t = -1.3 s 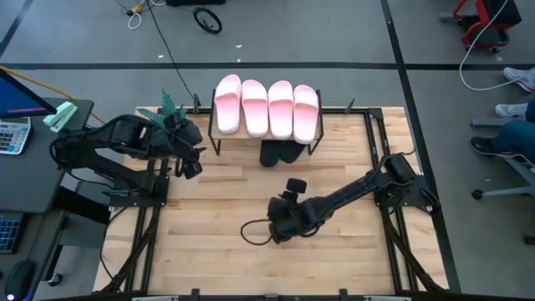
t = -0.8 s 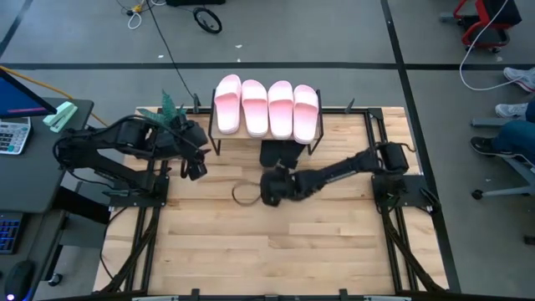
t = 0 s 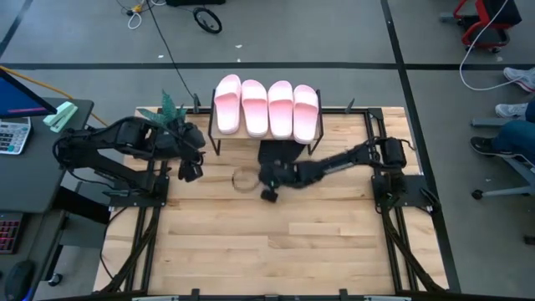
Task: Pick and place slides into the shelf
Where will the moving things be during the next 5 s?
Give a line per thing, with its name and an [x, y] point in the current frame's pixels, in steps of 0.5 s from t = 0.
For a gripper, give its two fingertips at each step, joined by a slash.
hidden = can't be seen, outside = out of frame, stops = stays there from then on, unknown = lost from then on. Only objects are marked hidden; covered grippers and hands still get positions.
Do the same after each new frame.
robot's left gripper: [202, 145]/[205, 153] [188, 135]/[191, 144] [172, 148]/[173, 156] [191, 166]/[191, 173] [197, 170]/[197, 177] [202, 177]/[203, 183] stops
robot's right gripper: [264, 175]/[266, 171] [296, 177]/[296, 173] [326, 185]/[326, 182] [336, 188]/[335, 185] stops

